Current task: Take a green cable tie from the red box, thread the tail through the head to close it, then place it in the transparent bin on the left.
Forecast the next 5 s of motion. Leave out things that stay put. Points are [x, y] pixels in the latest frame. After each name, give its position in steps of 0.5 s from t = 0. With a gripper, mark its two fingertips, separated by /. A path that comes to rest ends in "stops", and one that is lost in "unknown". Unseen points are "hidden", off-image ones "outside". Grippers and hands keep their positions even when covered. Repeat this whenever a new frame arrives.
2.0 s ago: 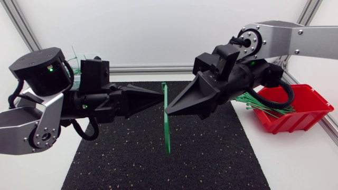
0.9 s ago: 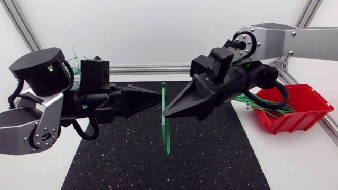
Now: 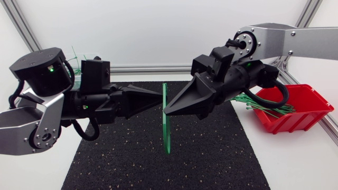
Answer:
robot's left gripper: [168, 99]/[168, 99] [168, 99]/[168, 99] [168, 99]/[168, 99] [168, 99]/[168, 99] [168, 99]/[168, 99] [169, 98]/[169, 98] [169, 100]/[169, 100] [169, 101]/[169, 101] [170, 106]/[170, 106] [168, 105]/[168, 105] [167, 104]/[167, 104]
robot's right gripper: [163, 114]/[163, 114] [162, 117]/[162, 117] [163, 117]/[163, 117] [164, 115]/[164, 115] [164, 112]/[164, 112] [163, 110]/[163, 110] [164, 106]/[164, 106] [168, 102]/[168, 102] [163, 95]/[163, 95] [165, 99]/[165, 99] [173, 91]/[173, 95]

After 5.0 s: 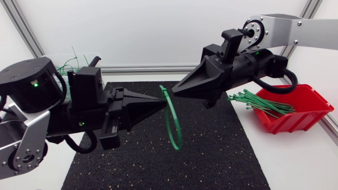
green cable tie: [172, 118] [168, 122] [168, 131] [170, 135] [170, 135] [170, 130] [169, 127] [164, 122] [136, 91] [95, 66] [58, 48]
robot's left gripper: [167, 104]/[167, 105] [167, 109]/[167, 109] [166, 117]/[166, 117] [170, 122]/[170, 122] [169, 122]/[169, 122] [171, 121]/[171, 121] [170, 122]/[170, 122] [164, 114]/[164, 114] [128, 79]/[128, 79] [51, 28]/[51, 28] [52, 41]/[54, 42]
robot's right gripper: [171, 93]/[171, 95] [176, 90]/[176, 97] [163, 97]/[164, 104] [163, 103]/[164, 108] [165, 107]/[165, 108] [162, 102]/[162, 102] [159, 101]/[159, 101] [168, 100]/[173, 112] [192, 117]/[201, 119] [203, 109]/[214, 104] [206, 116]/[219, 106]

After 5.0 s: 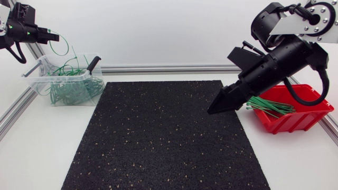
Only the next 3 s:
green cable tie: [58, 43] [58, 91] stops
robot's left gripper: [50, 37]/[51, 37] [44, 45]/[64, 49] [29, 26]/[58, 32] [5, 39]/[42, 45] [17, 72]/[52, 75] [21, 91]/[55, 93] [35, 111]/[65, 113]
robot's right gripper: [205, 115]/[219, 106] [214, 112]/[230, 99] [240, 106]/[259, 97] [256, 104]/[281, 94] [268, 101]/[298, 95] [270, 107]/[302, 102] [265, 114]/[296, 112]

